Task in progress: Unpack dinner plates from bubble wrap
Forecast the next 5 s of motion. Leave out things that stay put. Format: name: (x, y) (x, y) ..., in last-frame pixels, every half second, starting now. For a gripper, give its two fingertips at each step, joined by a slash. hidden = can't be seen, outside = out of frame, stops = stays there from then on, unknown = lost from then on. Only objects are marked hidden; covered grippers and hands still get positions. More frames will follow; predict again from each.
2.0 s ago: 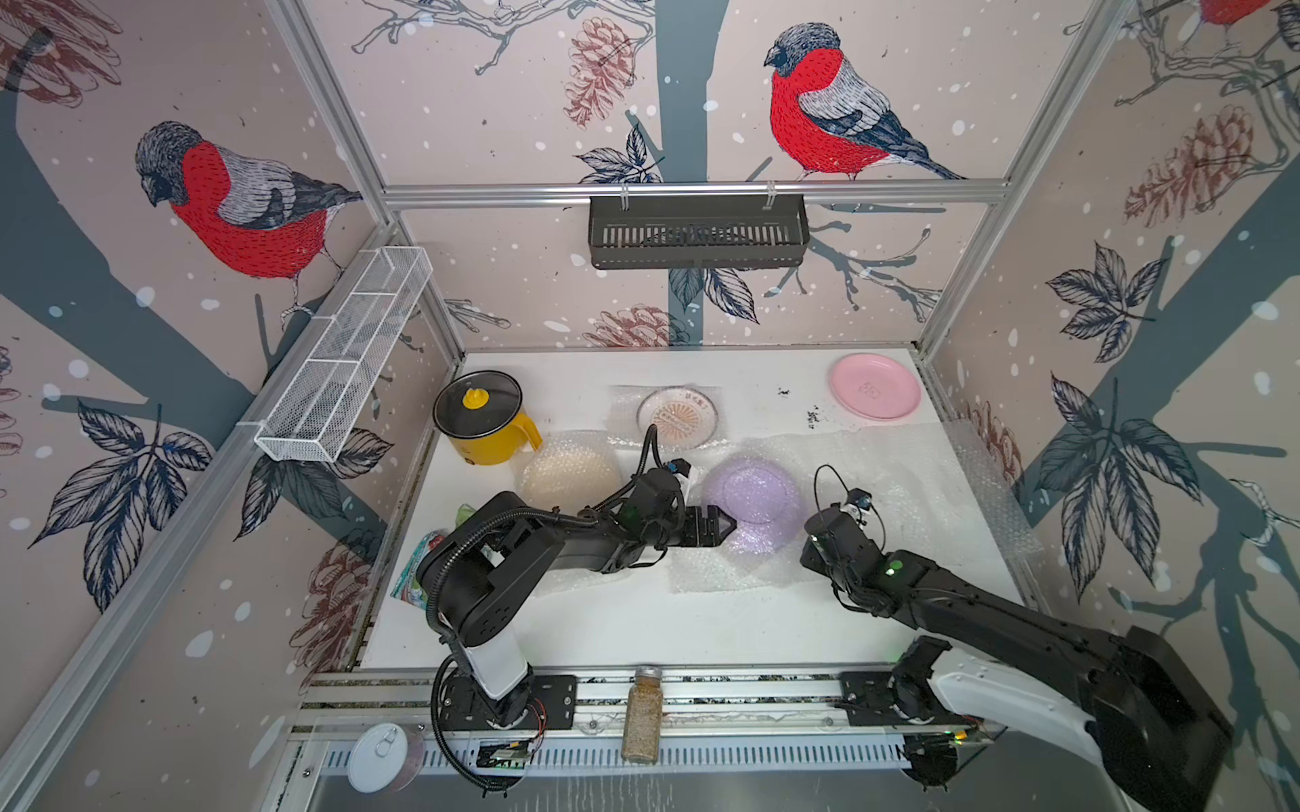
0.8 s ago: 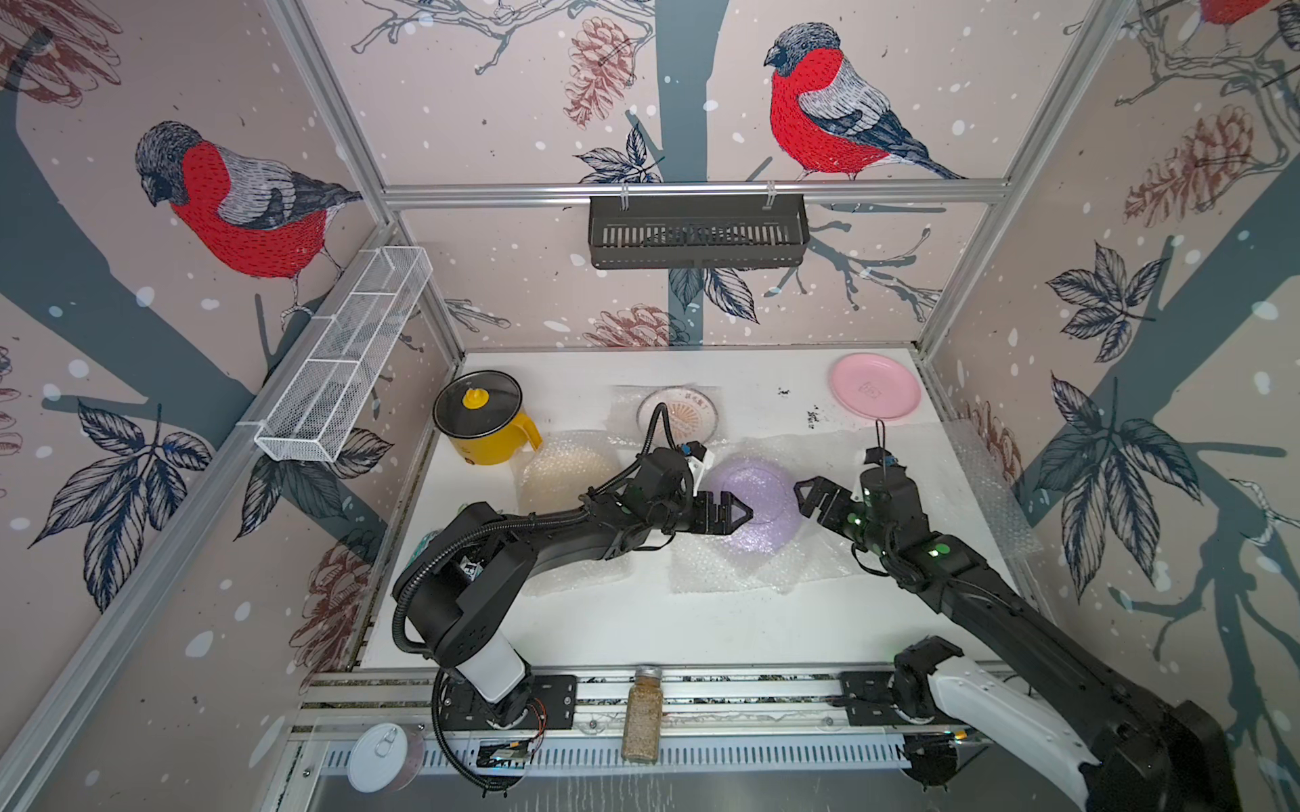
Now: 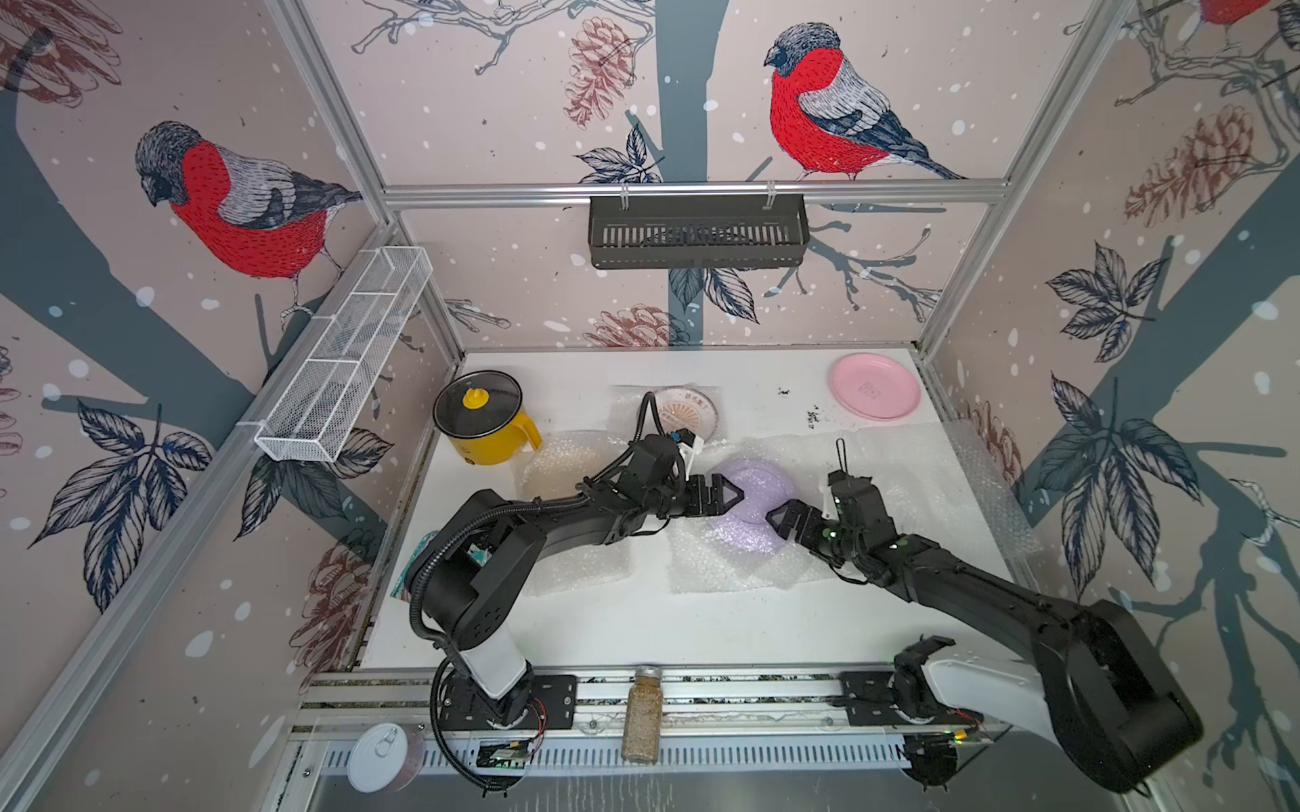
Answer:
purple plate: (752, 501) (752, 501) (754, 501) (756, 500) (759, 496) (759, 485) (756, 479) (757, 476) (768, 470) (801, 446) (834, 421)
clear bubble wrap sheet: (743, 520) (743, 520) (745, 520) (747, 517) (749, 514) (750, 511) (750, 510) (756, 508) (781, 507) (791, 491) (800, 475)
robot's left gripper: (708, 498)/(743, 495) (704, 496)/(740, 493) (705, 496)/(740, 496) (706, 495)/(741, 495) (707, 494)/(741, 494) (706, 495)/(740, 495) (698, 496)/(733, 494) (696, 494)/(731, 490) (693, 479)/(726, 476) (685, 506)/(719, 507) (722, 535)/(758, 539)
robot's right gripper: (768, 517)/(803, 537) (767, 515)/(800, 536) (763, 498)/(792, 515) (771, 514)/(804, 536) (770, 502)/(797, 527) (769, 484)/(794, 506) (775, 478)/(786, 489) (766, 483)/(771, 487) (762, 463)/(763, 464) (765, 428)/(766, 429) (817, 406)/(818, 408)

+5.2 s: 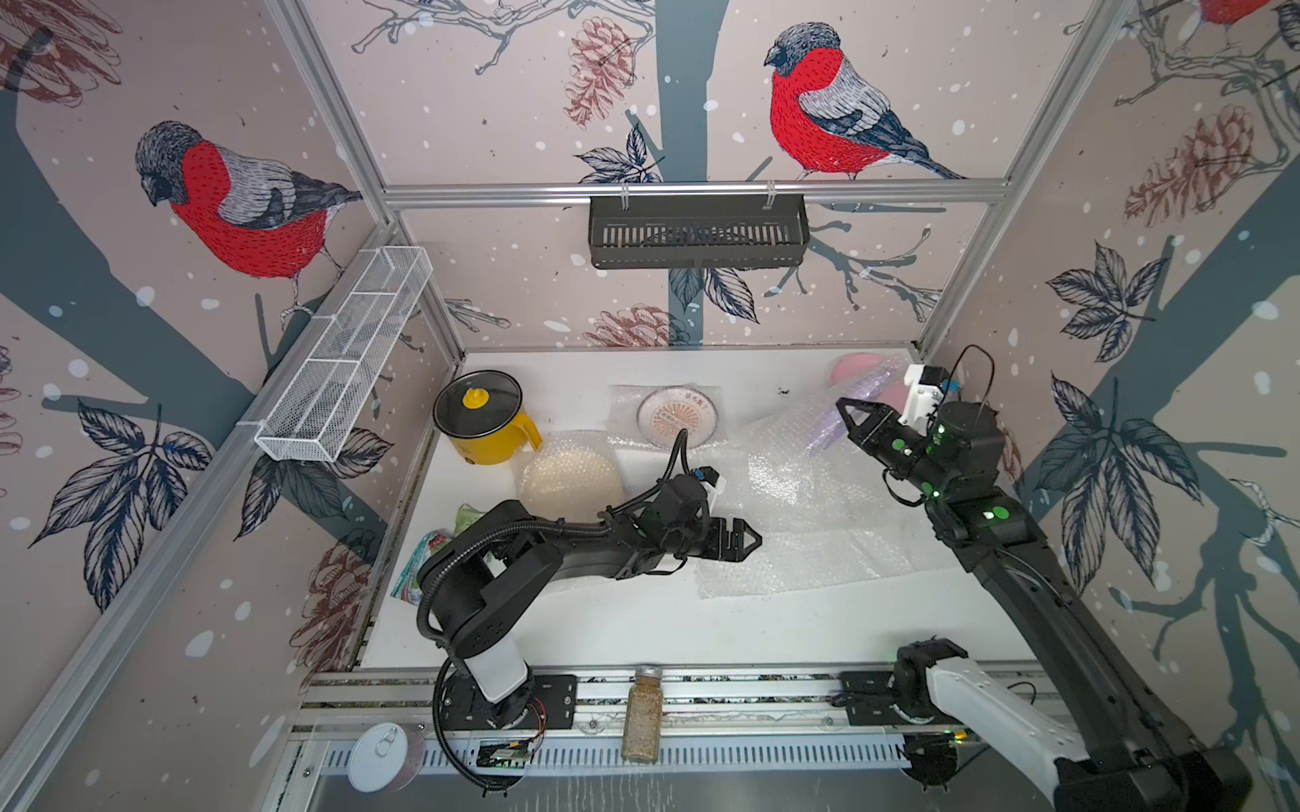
purple plate: (849, 410) (880, 407) (908, 400) (907, 412) (819, 470) (783, 479) (776, 479) (777, 477) (778, 474) stops
clear bubble wrap sheet: (804, 467) (807, 471) (808, 478) (800, 490) (771, 511) (761, 514) (760, 514) (771, 508) (781, 503) stops
robot's left gripper: (723, 538)/(761, 541) (701, 520)/(737, 517) (663, 519)/(701, 513) (658, 521)/(697, 516) (666, 491)/(705, 486) (642, 501)/(682, 493) (659, 511)/(698, 506) (710, 502)/(745, 498) (725, 490)/(752, 486) (729, 489)/(745, 486) (735, 472)/(737, 472)
robot's right gripper: (839, 401)/(841, 403) (863, 402)/(865, 403) (903, 384)/(905, 385) (860, 399)/(862, 400) (758, 463)/(761, 463) (722, 487)/(734, 485) (717, 427)/(757, 429) (880, 431)/(924, 461) (861, 410)/(899, 438) (871, 414)/(886, 424) (906, 415)/(907, 415)

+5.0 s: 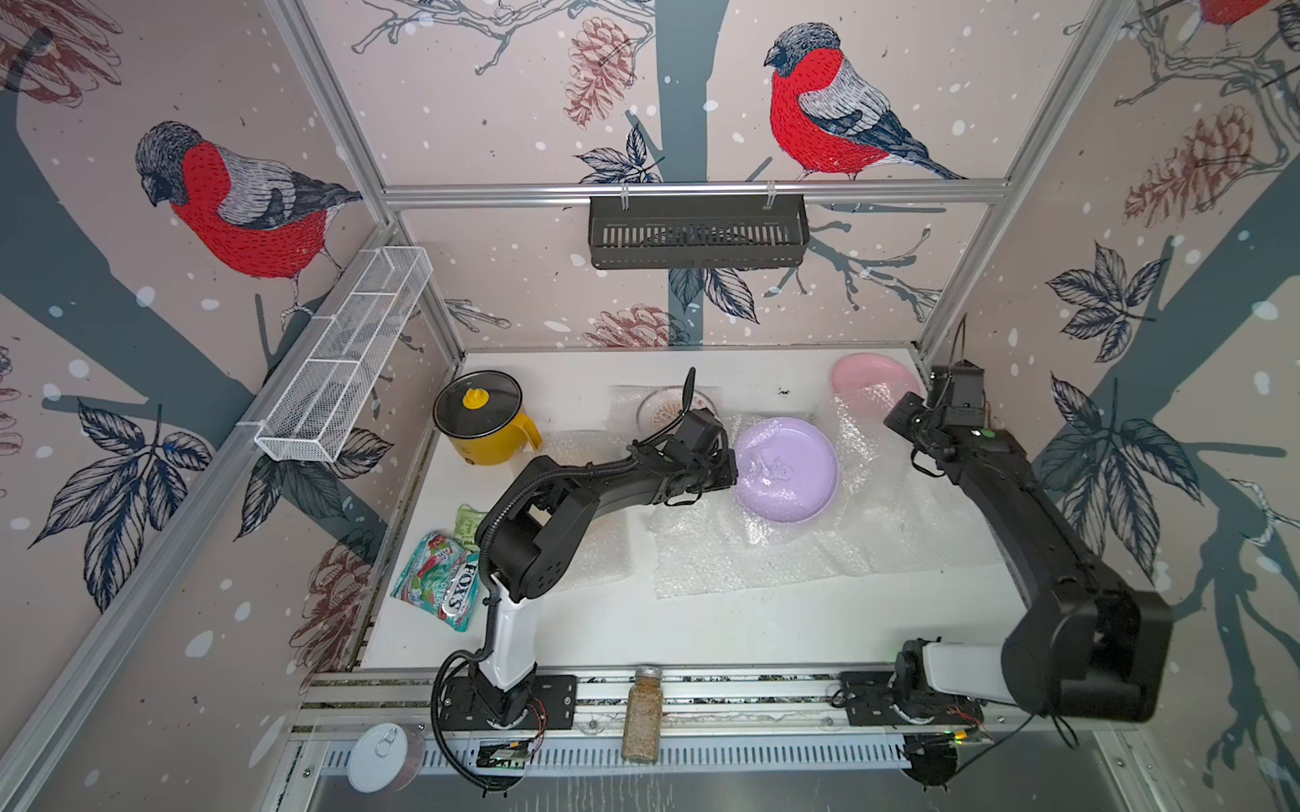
purple plate: (784, 469) (800, 477) stops
clear bubble wrap sheet: (786, 499) (825, 497) (820, 505) (815, 510) (810, 510) (801, 510) stops
robot's left gripper: (735, 472)/(737, 472) (749, 481)/(751, 480) (758, 490)/(760, 490) (752, 494)/(757, 493) (729, 492)/(763, 487) (776, 534)/(814, 575) (770, 521)/(797, 546) (781, 524)/(782, 525) (760, 523)/(794, 551) (788, 525)/(811, 557) (791, 523)/(800, 535)
robot's right gripper: (906, 415)/(907, 415) (1002, 436)/(1006, 440) (989, 460)/(994, 465) (949, 424)/(986, 462) (870, 428)/(914, 456) (836, 468)/(873, 490) (834, 481)/(871, 502) stops

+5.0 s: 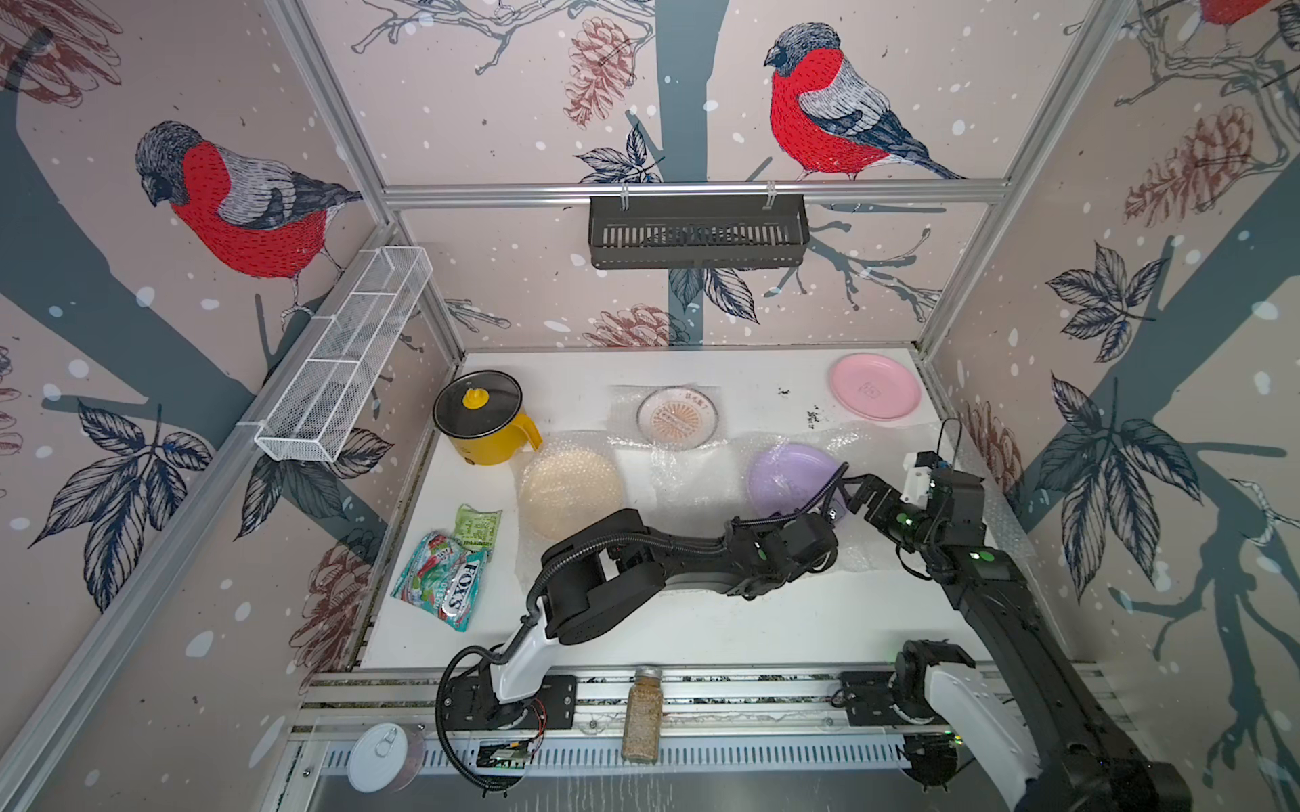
purple plate: (798, 487) (798, 487) (795, 488) (792, 489) (792, 489) (792, 489) (792, 489) (789, 489) (781, 488) (778, 480) (823, 430)
robot's left gripper: (791, 523)/(800, 535) (785, 518)/(786, 519) (743, 516)/(745, 516) (698, 525)/(717, 527) (657, 529)/(680, 527) (699, 493)/(742, 503) (708, 510)/(746, 513) (686, 525)/(723, 527) stops
robot's right gripper: (840, 483)/(874, 508) (836, 484)/(869, 511) (846, 488)/(877, 520) (846, 494)/(875, 527) (848, 487)/(878, 518) (825, 483)/(861, 507) (815, 482)/(854, 504) (811, 486)/(841, 501) (823, 493)/(830, 495) (823, 492)/(825, 492) (853, 450)/(855, 451)

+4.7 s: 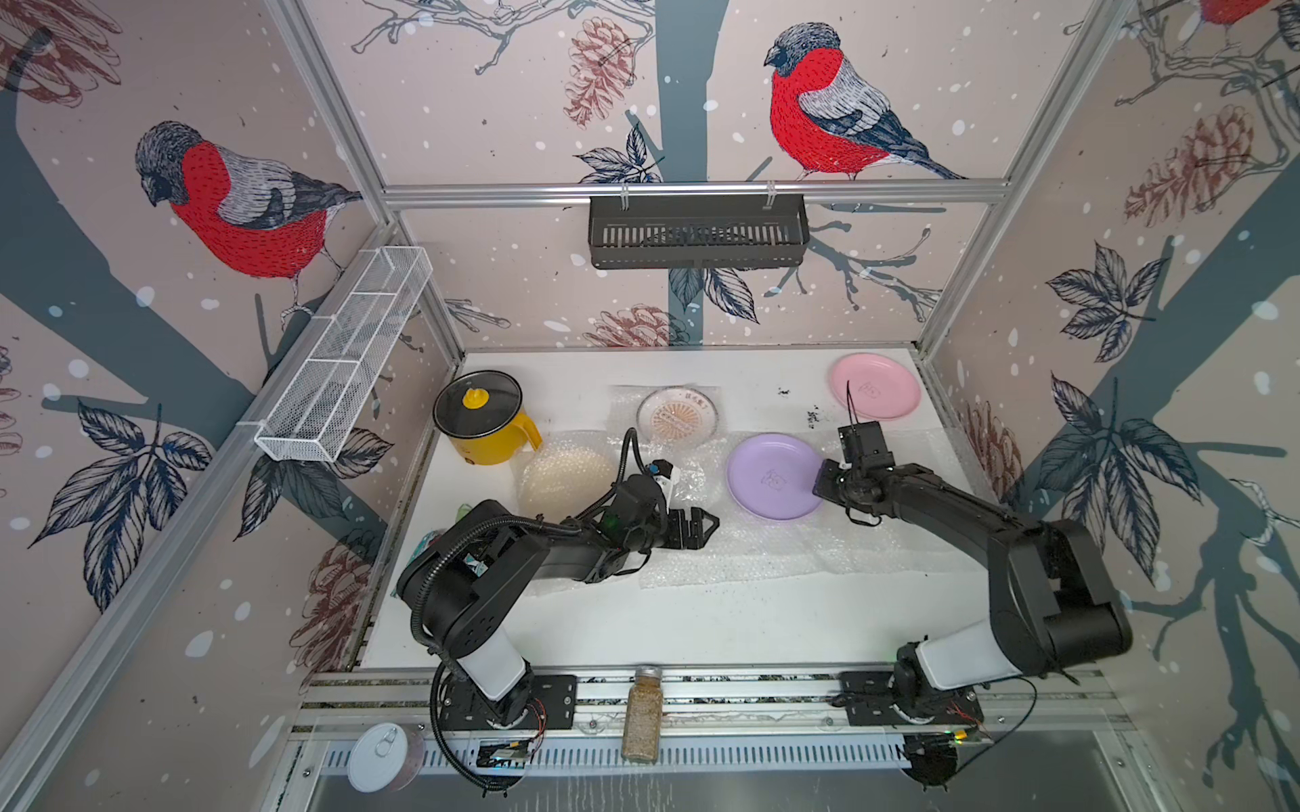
purple plate: (778, 475) (853, 400) (902, 378) (884, 382) (875, 371) (873, 378) stops
robot's left gripper: (679, 523)/(716, 524) (675, 525)/(712, 526) (696, 506)/(729, 513) (690, 516)/(721, 529) (679, 512)/(714, 523) (655, 507)/(694, 510) (649, 511)/(688, 512) (639, 505)/(679, 503) (567, 512)/(609, 492) (506, 531)/(541, 495) (517, 524)/(539, 503)
robot's right gripper: (824, 485)/(825, 486) (897, 427)/(898, 428) (936, 408)/(937, 409) (913, 410)/(914, 411) (906, 397)/(908, 399) (904, 403)/(905, 404) (906, 408)/(911, 413) (895, 391)/(917, 417) (849, 388)/(885, 419) (816, 448)/(855, 469) (799, 467)/(835, 483)

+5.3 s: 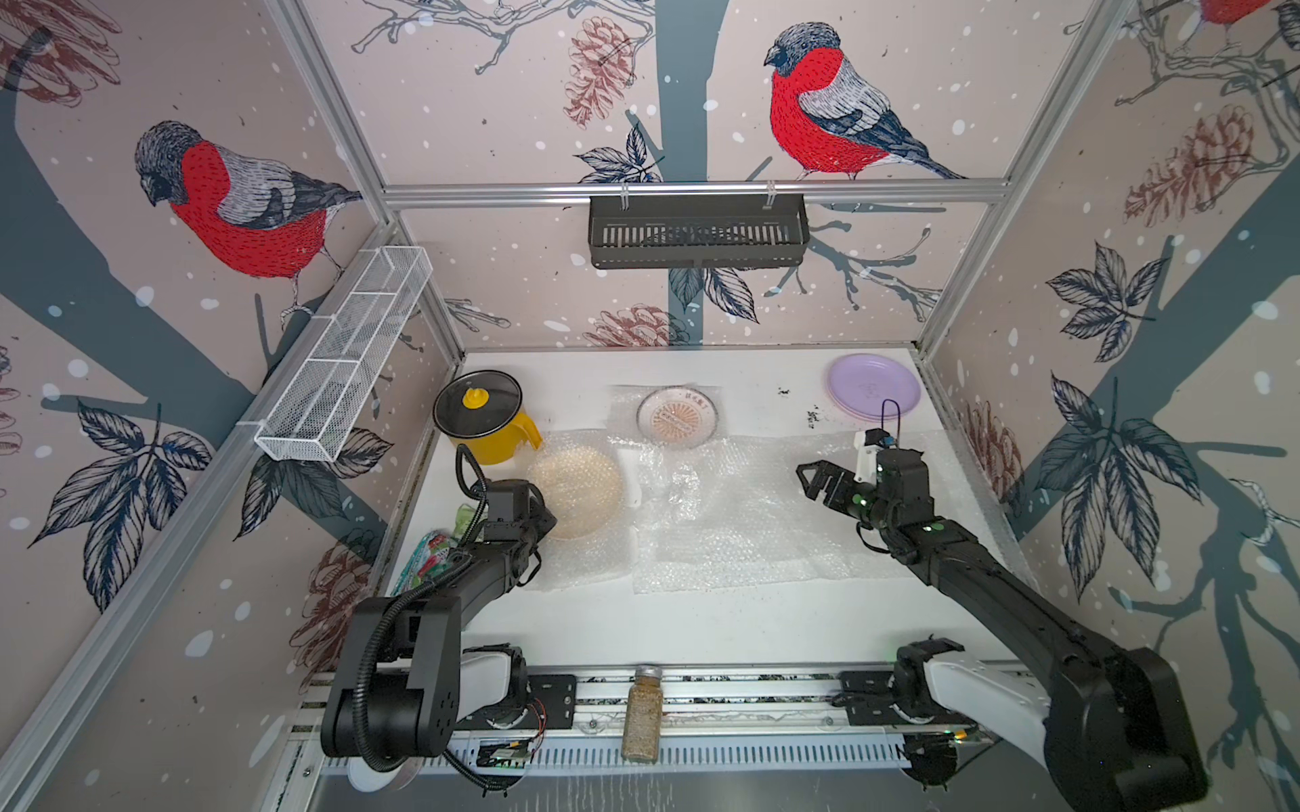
cream plate: (571, 489) (583, 483) (646, 478) (738, 480) (782, 477) (782, 487) (781, 487) (776, 489) (764, 493) stops
clear bubble wrap sheet: (573, 510) (583, 503) (642, 500) (728, 502) (774, 499) (776, 507) (775, 507) (769, 509) (757, 513) (749, 516) (746, 516)
robot's left gripper: (528, 523)/(542, 509) (542, 509)/(544, 508) (543, 485)/(545, 483) (697, 486)/(699, 485) (733, 491)/(735, 489) (727, 502)/(744, 488) (708, 498)/(746, 482) (672, 519)/(710, 509) (632, 527)/(667, 514) (671, 517)/(710, 531) (671, 503)/(692, 510)
robot's right gripper: (799, 470)/(835, 485) (800, 472)/(837, 489) (807, 474)/(845, 492) (848, 469)/(883, 497) (856, 468)/(893, 495) (843, 468)/(881, 493) (827, 467)/(866, 487) (803, 469)/(842, 482) (753, 479)/(795, 480) (733, 495)/(755, 493) (732, 500)/(752, 499)

